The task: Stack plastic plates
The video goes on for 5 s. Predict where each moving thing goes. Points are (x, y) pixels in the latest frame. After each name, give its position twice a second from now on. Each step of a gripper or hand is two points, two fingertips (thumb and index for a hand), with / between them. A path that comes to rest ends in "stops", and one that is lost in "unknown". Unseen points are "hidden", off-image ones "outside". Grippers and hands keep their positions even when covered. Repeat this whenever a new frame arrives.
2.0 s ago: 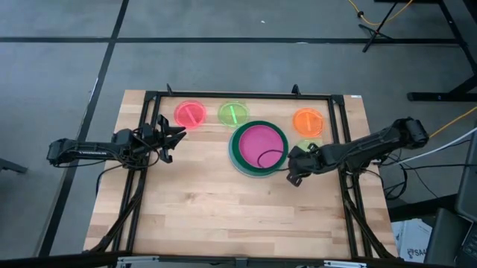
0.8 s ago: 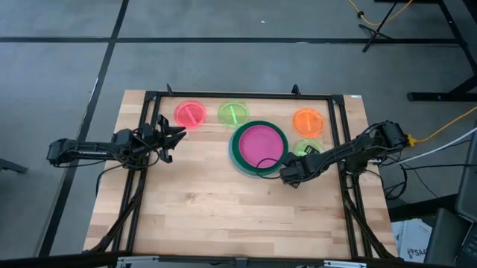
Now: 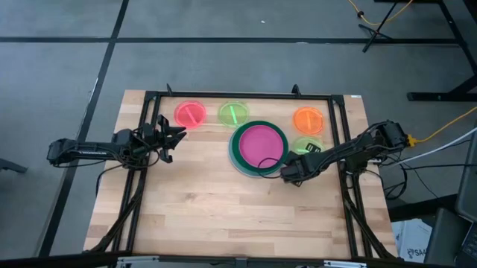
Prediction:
small translucent green plate: (307, 148) (304, 145) (286, 145) (262, 146) stops
robot's right gripper: (301, 162)/(301, 162) (298, 158)/(298, 158) (284, 157)/(284, 157) (263, 161)/(263, 161) (261, 161)/(261, 161) (261, 165)/(261, 161) (272, 160)/(273, 154) (292, 146)/(295, 140) (296, 136)/(300, 131) (295, 127)/(299, 124) (295, 125)/(300, 122)

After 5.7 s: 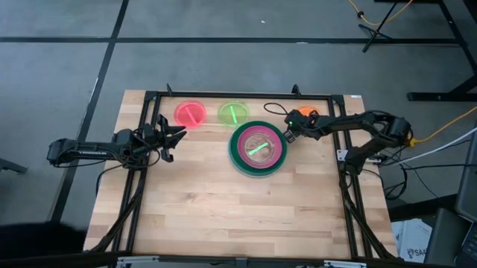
small translucent orange plate: (308, 120) (307, 119) (306, 118) (292, 119) (275, 124) (262, 138) (259, 146) stops
hand on the left: outside outside (12, 117)/(9, 118) outside outside (69, 95)/(61, 98) (74, 82)/(66, 85) (82, 60)/(75, 64) (63, 37)/(56, 42) (26, 21)/(19, 28) (24, 20)/(18, 28)
robot's left gripper: (185, 127)/(186, 131) (185, 127)/(186, 131) (185, 127)/(186, 131) (185, 127)/(186, 131) (185, 127)/(186, 131) (185, 127)/(186, 131) (185, 127)/(186, 131) (185, 127)/(186, 131) (185, 127)/(186, 131) (190, 132)/(190, 136) (199, 126)/(200, 129)
robot's right gripper: (294, 127)/(299, 124) (296, 126)/(297, 126) (296, 125)/(296, 125) (287, 125)/(287, 125) (273, 134)/(273, 134) (264, 150)/(264, 150) (262, 160)/(262, 160) (261, 160)/(261, 160) (261, 161)/(262, 156) (252, 165)/(252, 159) (249, 164)/(249, 157)

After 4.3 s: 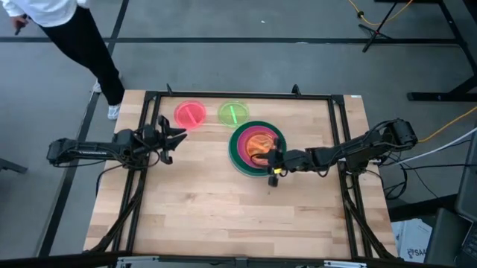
hand on the left: (27, 22)/(20, 28) (24, 20)/(18, 28) (25, 21)/(19, 28) (26, 22)/(20, 29) (25, 21)/(18, 28) (19, 19)/(13, 22) (13, 16)/(9, 17) outside outside outside (32, 18)/(28, 19)
robot's left gripper: (186, 130)/(187, 134) (193, 129)/(194, 132) (210, 122)/(212, 126) (221, 120)/(223, 123) (219, 113)/(224, 117) (217, 111)/(223, 114) (218, 113)/(224, 115) (221, 115)/(226, 118) (223, 116)/(225, 117) (222, 112)/(222, 112) (221, 109)/(221, 109)

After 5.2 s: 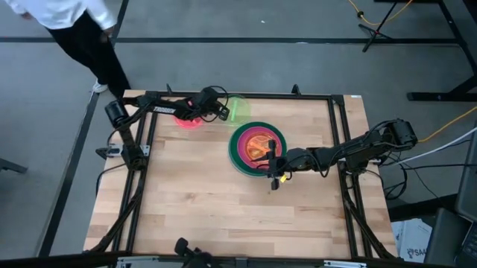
small translucent green plate: (235, 110) (236, 103) (245, 116) (251, 126) (257, 130) (261, 136) (262, 144) (262, 148) stops
hand on the left: (32, 18)/(28, 19) outside outside outside outside outside outside outside outside outside (57, 16)/(53, 20)
hand on the right: (106, 33)/(110, 37) (102, 40)/(106, 43) (117, 35)/(120, 38) (94, 23)/(98, 27) (69, 19)/(75, 22) outside outside outside outside outside outside
robot's left gripper: (221, 104)/(221, 104) (222, 96)/(222, 96) (233, 108)/(233, 108) (239, 118)/(239, 119) (243, 120)/(243, 120) (249, 124)/(249, 124) (251, 132)/(251, 132) (251, 132)/(252, 133) (243, 130)/(245, 134) (229, 128)/(231, 133) (209, 126)/(212, 130)
robot's right gripper: (252, 168)/(252, 161) (252, 168)/(252, 161) (252, 168)/(252, 161) (255, 181)/(254, 174) (257, 187)/(256, 179) stops

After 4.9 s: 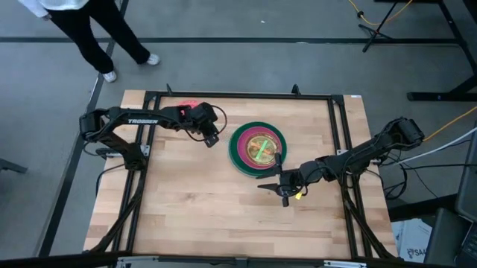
small translucent pink plate: (190, 115) (190, 115) (191, 114) (191, 112) (190, 112) (190, 111) (203, 114) (222, 123) (240, 135) (259, 147) (261, 148)
hand on the left: (51, 16)/(47, 19) (82, 15)/(78, 21) (99, 10)/(96, 15) (100, 12)/(96, 17) (89, 10)/(86, 16) (60, 11)/(56, 18) (40, 16)/(40, 23) (49, 19)/(52, 25) (70, 19)/(74, 25) (91, 19)/(96, 25) (128, 25)/(130, 32)
hand on the right: outside outside outside outside (133, 4)/(136, 4) (83, 5)/(82, 9) (93, 6)/(95, 10) (133, 5)/(136, 8) (149, 4)/(153, 7) (166, 3)/(169, 6) outside
robot's left gripper: (214, 127)/(216, 131) (200, 125)/(202, 129) (194, 124)/(196, 129) (193, 125)/(195, 129) (193, 121)/(194, 124) (193, 123)/(194, 123) (201, 127)/(201, 127) (227, 139)/(227, 139) (243, 154)/(243, 154) (257, 159)/(257, 159) (256, 159)/(256, 159)

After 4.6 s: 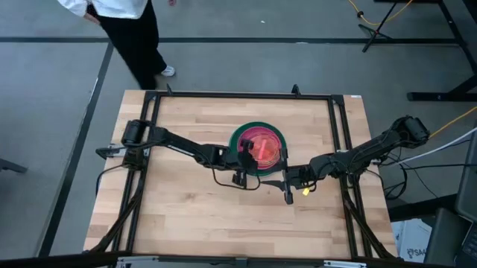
hand on the left: (95, 19)/(100, 25) (136, 27)/(137, 34) (176, 35)/(174, 43) outside outside outside outside outside outside outside outside
hand on the right: (169, 3)/(172, 6) outside outside outside (254, 2)/(259, 4) outside outside outside outside outside (305, 13)/(310, 16)
robot's left gripper: (257, 160)/(257, 160) (255, 158)/(255, 158) (252, 154)/(251, 158) (240, 170)/(239, 175) (224, 159)/(224, 164) (207, 155)/(207, 160) (202, 150)/(202, 155) (192, 147)/(192, 152) (187, 149)/(187, 152) (187, 158)/(187, 158) (187, 155)/(187, 156)
robot's right gripper: (261, 182)/(260, 174) (261, 182)/(260, 174) (261, 182)/(260, 175) (261, 182)/(260, 175) (261, 182)/(260, 174) (263, 169)/(262, 162) (280, 155)/(280, 148) (289, 154)/(289, 148) (294, 152)/(294, 148) (296, 153)/(296, 153) (298, 154)/(298, 153)

